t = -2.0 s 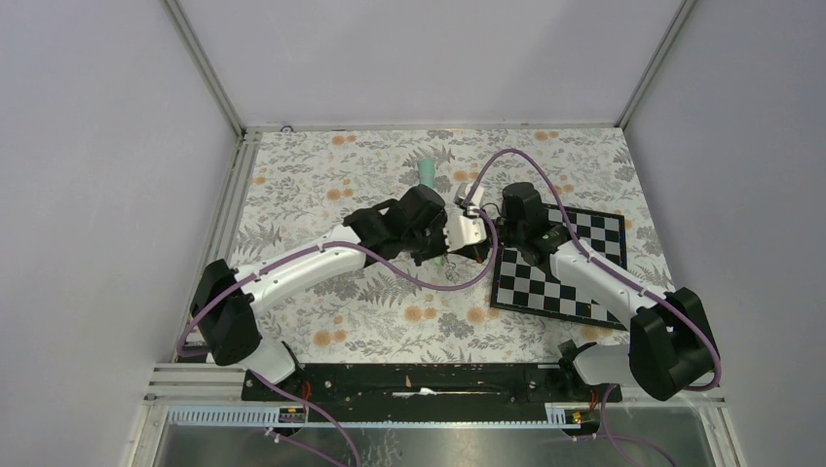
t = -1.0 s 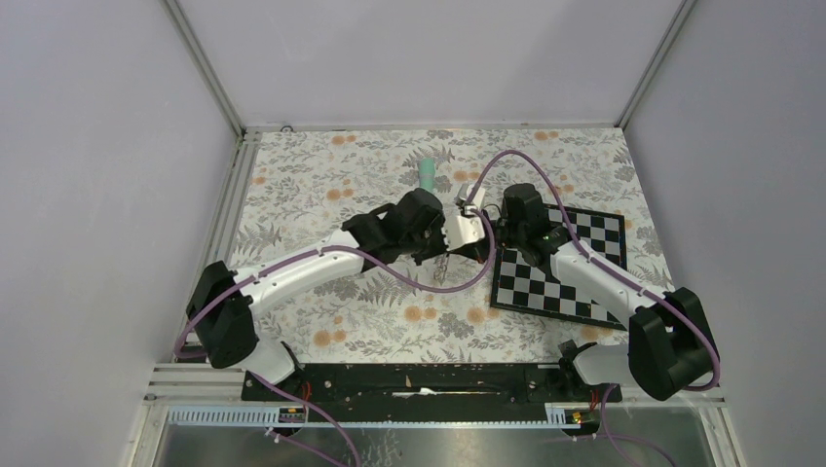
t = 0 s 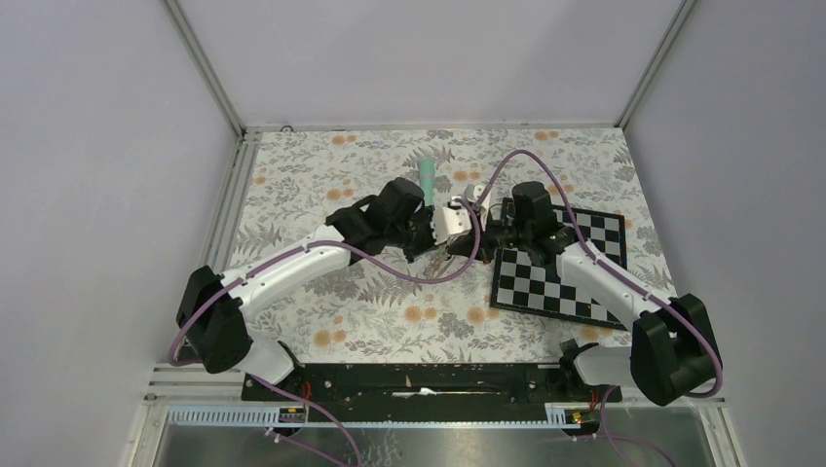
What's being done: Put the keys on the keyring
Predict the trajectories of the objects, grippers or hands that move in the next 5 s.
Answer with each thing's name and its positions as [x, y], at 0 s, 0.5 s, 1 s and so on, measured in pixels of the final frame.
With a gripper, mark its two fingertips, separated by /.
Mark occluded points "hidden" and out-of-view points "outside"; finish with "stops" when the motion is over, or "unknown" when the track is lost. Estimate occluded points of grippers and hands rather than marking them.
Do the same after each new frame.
metal keyring with dangling clips: [440, 263] [441, 270] [444, 272] [447, 274] [450, 277] [454, 277] [448, 269] stops
robot's left gripper: [436, 246]/[437, 246] [436, 252]/[436, 254] [431, 253]/[431, 259] [427, 232]/[427, 255] [442, 245]/[437, 271] [445, 256]/[443, 266] [444, 258]/[444, 259] [443, 254]/[443, 258] stops

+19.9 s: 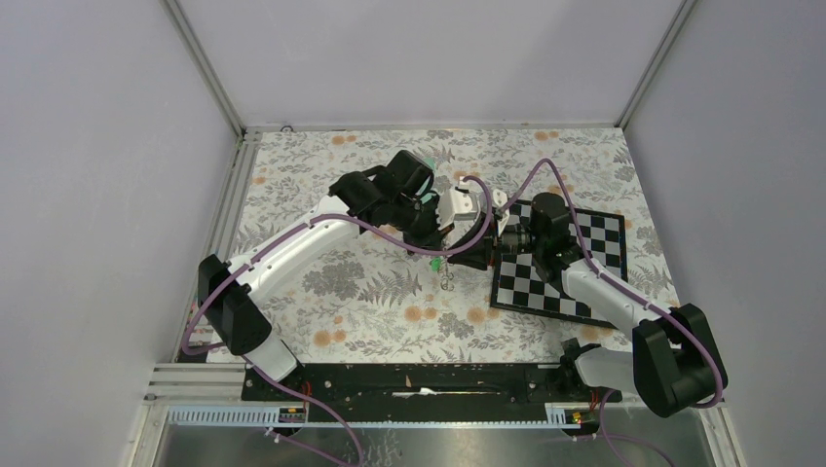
key with green tag: [435, 264] [437, 267] [439, 268] [442, 263] [444, 254] [448, 257] [450, 257] [452, 257] hidden hidden [449, 261]
robot's left gripper: [441, 252]/[441, 253] [442, 255]/[443, 256] [444, 256]/[444, 256] [443, 248]/[444, 259] [434, 238]/[436, 260] [444, 239]/[443, 262] [448, 255]/[448, 256] [453, 260]/[453, 260] [454, 253]/[453, 264] [448, 238]/[447, 255] [453, 242]/[452, 254]
robot's right gripper: [447, 259]/[447, 251] [446, 256]/[446, 247] [446, 252]/[446, 250] [448, 248]/[448, 248] [452, 239]/[452, 239] stops

